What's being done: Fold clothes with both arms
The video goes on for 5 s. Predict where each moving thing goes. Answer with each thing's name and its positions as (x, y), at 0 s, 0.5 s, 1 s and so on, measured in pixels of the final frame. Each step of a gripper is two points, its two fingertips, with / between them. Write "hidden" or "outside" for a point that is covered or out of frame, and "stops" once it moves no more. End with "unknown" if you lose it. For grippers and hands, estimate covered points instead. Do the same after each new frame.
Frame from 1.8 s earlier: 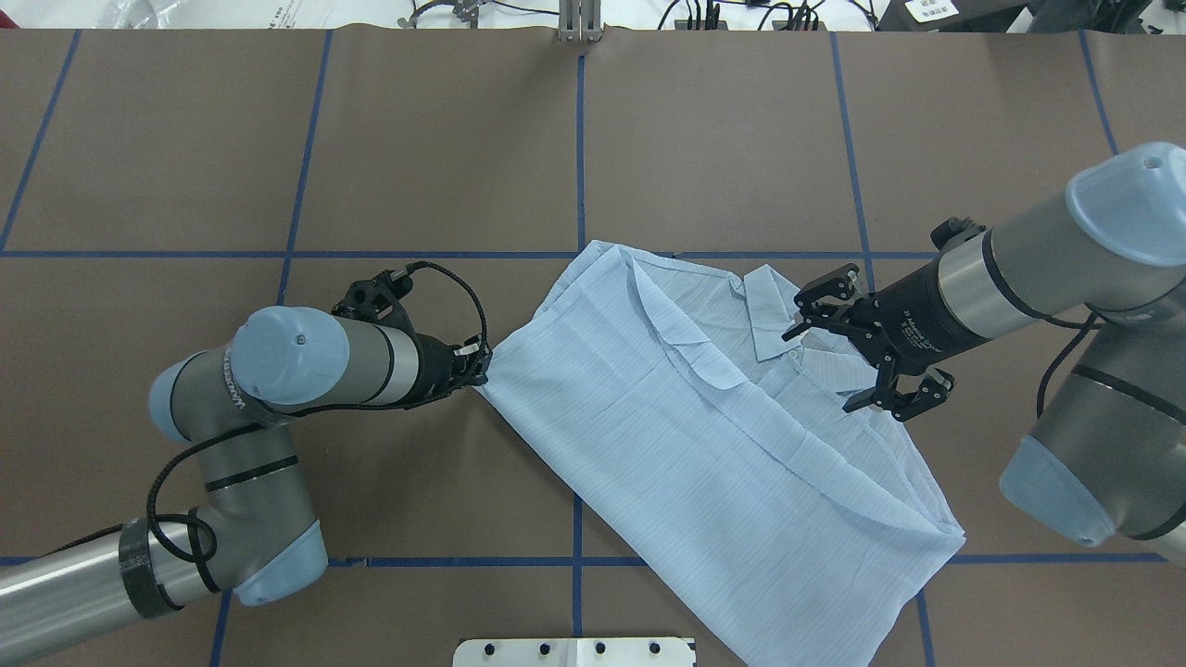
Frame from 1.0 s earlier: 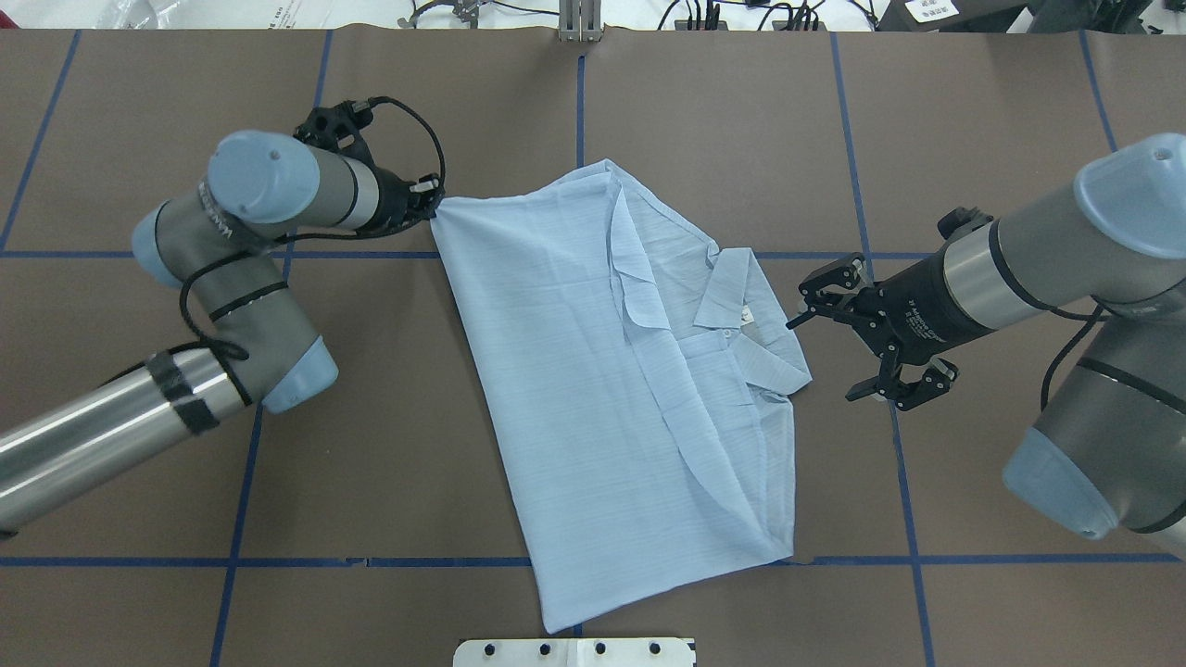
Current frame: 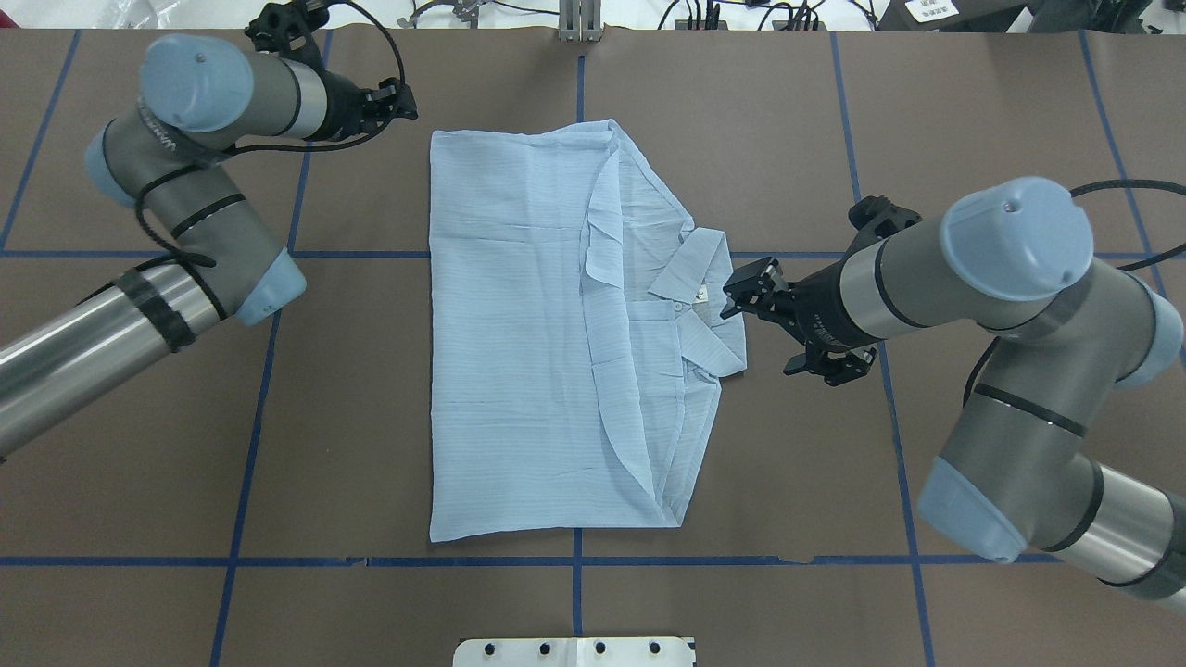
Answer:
robot's left gripper: (376, 127)/(412, 114) (306, 165)/(343, 156) (269, 188)/(305, 180) (265, 194)/(301, 186) (265, 196)/(301, 188) (267, 195)/(303, 187) stops
robot's right gripper: (724, 316)/(783, 365) (647, 395)/(720, 402) (626, 453)/(693, 422) (614, 469)/(675, 430) (624, 472)/(682, 430) (683, 449)/(737, 405) (727, 452)/(782, 406) (681, 460)/(749, 435) (632, 492)/(700, 518) (636, 486)/(688, 528) (646, 473)/(690, 512)

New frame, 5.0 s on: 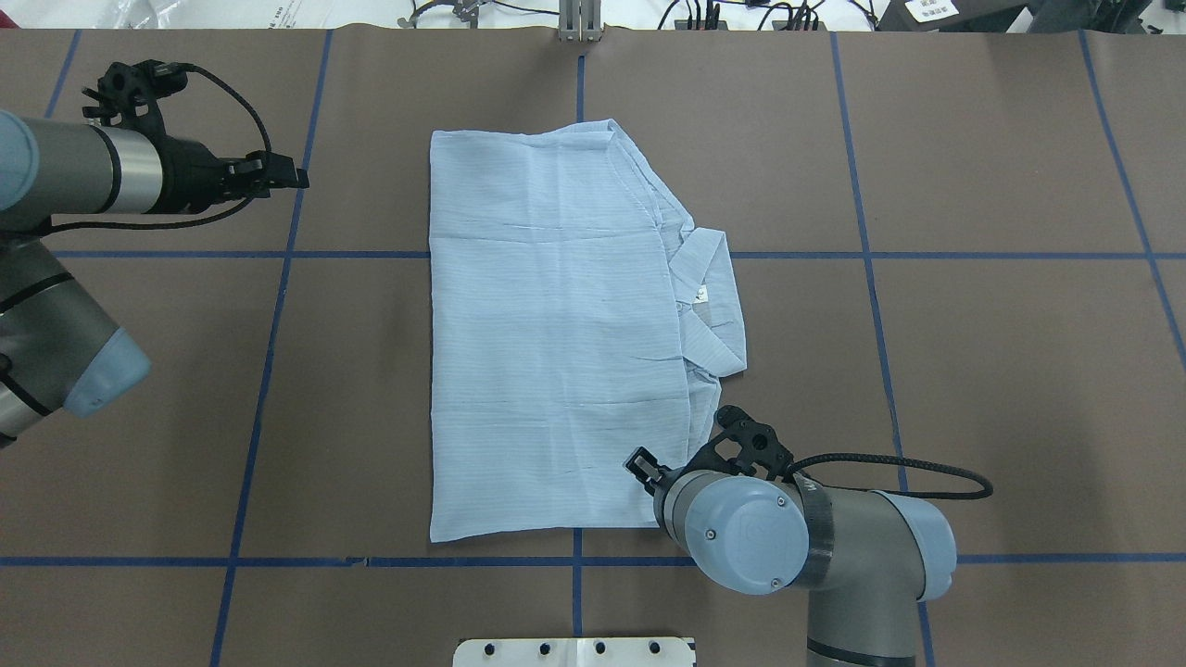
robot's left gripper: (271, 188)/(307, 179) (271, 188)/(307, 179) (271, 188)/(307, 179) (271, 188)/(307, 179) (271, 187)/(307, 178) (278, 190)/(315, 177) (363, 280)/(395, 252) (419, 433)/(452, 403) (418, 507)/(452, 477) (422, 533)/(457, 504) (424, 545)/(459, 518)
robot's right gripper: (646, 473)/(690, 512) (648, 476)/(688, 511) (645, 474)/(682, 507) (646, 478)/(679, 506) (660, 492)/(662, 494) (661, 494)/(662, 495) (661, 507)/(662, 507) stops

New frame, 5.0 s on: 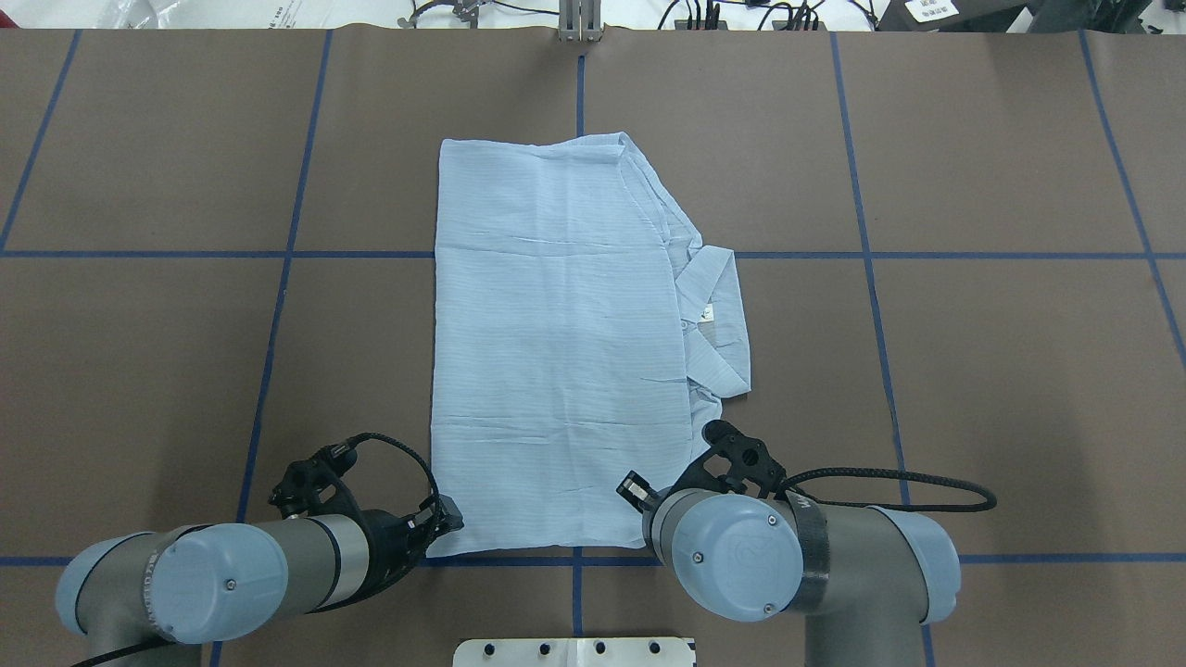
light blue shirt: (573, 346) (573, 346) (573, 345) (574, 331) (571, 278) (571, 261) (571, 252) (571, 239) stops
robot's left gripper: (424, 545)/(459, 518) (438, 543)/(451, 532) (450, 534)/(450, 534) (450, 465)/(450, 465) (443, 288)/(443, 287) (437, 203)/(437, 203) (444, 157)/(444, 156) (443, 136)/(444, 136) (435, 133)/(449, 121) (417, 124)/(444, 102) (367, 132)/(396, 113)
robot's right gripper: (657, 512)/(658, 513) (656, 512)/(657, 512) (655, 509)/(656, 510) (650, 472)/(651, 473) (656, 347)/(657, 348) (628, 232)/(629, 233) (625, 183)/(626, 184) (633, 170)/(635, 170) (635, 165)/(636, 166) (630, 128)/(662, 151) (668, 102)/(723, 135)

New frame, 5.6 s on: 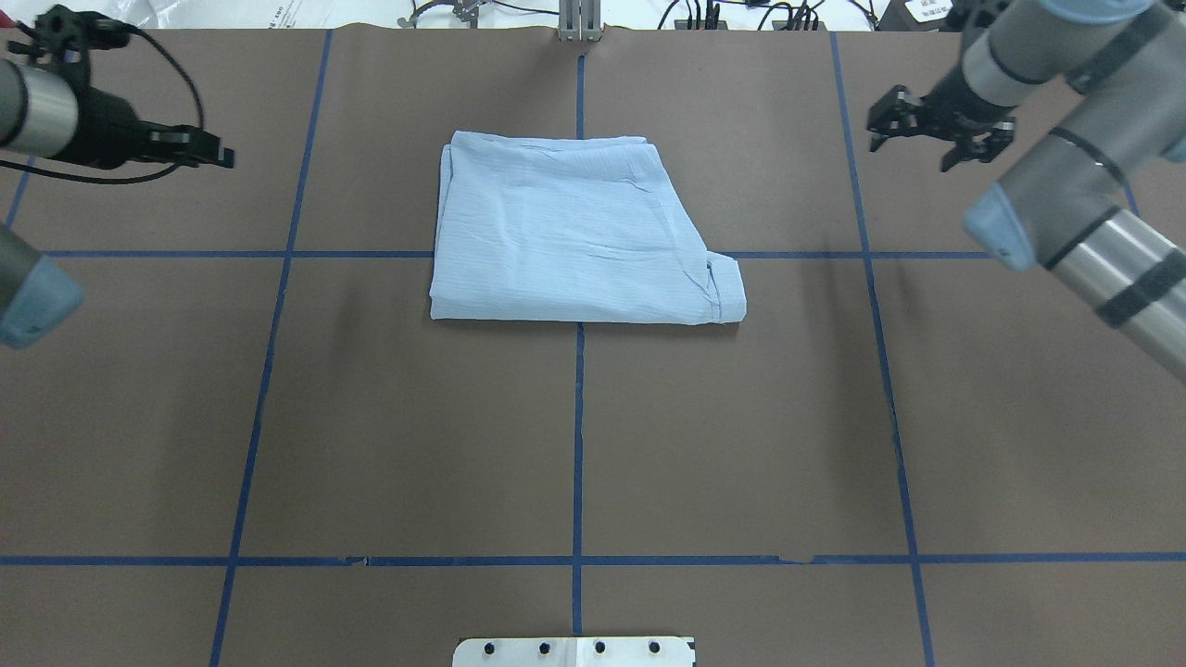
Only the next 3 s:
robot's left gripper: (204, 159)/(237, 160) outside/(11, 185) outside outside outside stops
robot's right gripper: (871, 147)/(936, 166) (1110, 199)/(1180, 202) outside outside outside stops

